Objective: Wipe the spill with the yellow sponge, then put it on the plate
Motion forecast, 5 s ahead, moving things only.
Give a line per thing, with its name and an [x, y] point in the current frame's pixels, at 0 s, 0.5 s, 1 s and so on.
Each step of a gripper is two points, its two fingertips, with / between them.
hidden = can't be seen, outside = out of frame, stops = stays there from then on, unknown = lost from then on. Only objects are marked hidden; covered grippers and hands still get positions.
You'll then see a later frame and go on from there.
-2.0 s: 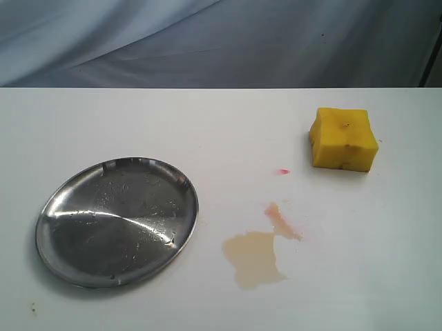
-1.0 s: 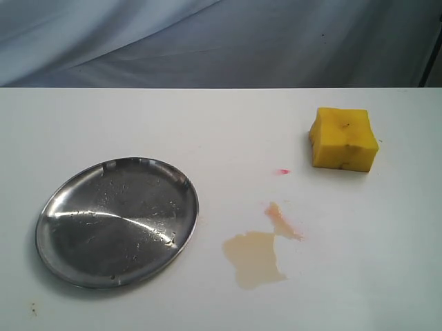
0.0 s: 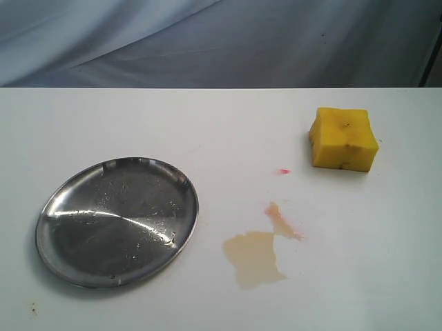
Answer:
yellow sponge: [343, 139] [343, 139] [343, 139] [343, 139] [343, 139] [345, 139] [330, 151] [302, 171] [277, 198] [265, 232] [278, 249]
robot's right gripper: outside outside outside [404, 54]/[404, 54] [361, 111]/[390, 116] [337, 120]/[367, 126] [345, 132]/[350, 133] [295, 153]/[299, 153] [275, 193]/[280, 192] [255, 229]/[260, 227] [276, 258]/[281, 256]

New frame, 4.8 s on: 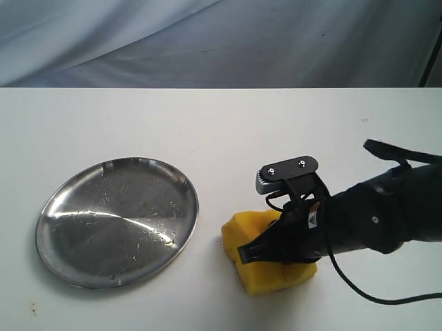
yellow sponge: [269, 252] [291, 244] [302, 238] [268, 245] [255, 275] [307, 255] [316, 219] [282, 247] [291, 258] [327, 211] [241, 174]
robot's right gripper: [270, 248]/[274, 247] [285, 251]/[289, 249] [314, 227]/[318, 226] [264, 232]/[268, 231] [249, 267]/[254, 265] [315, 253]/[320, 253] [316, 209]/[321, 209] [251, 231]/[255, 230] [301, 262]/[305, 261] [341, 207]/[346, 207] [249, 149]/[253, 149]

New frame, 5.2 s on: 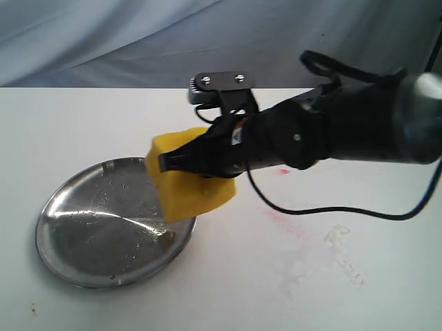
yellow sponge: [191, 174] [123, 209] [133, 214] stops
robot's right gripper: [194, 160]/[198, 159] [121, 193]/[125, 191] [109, 196]/[144, 183] [142, 123]/[169, 116] [310, 78]/[310, 78] [430, 15]/[430, 15] outside outside outside outside outside

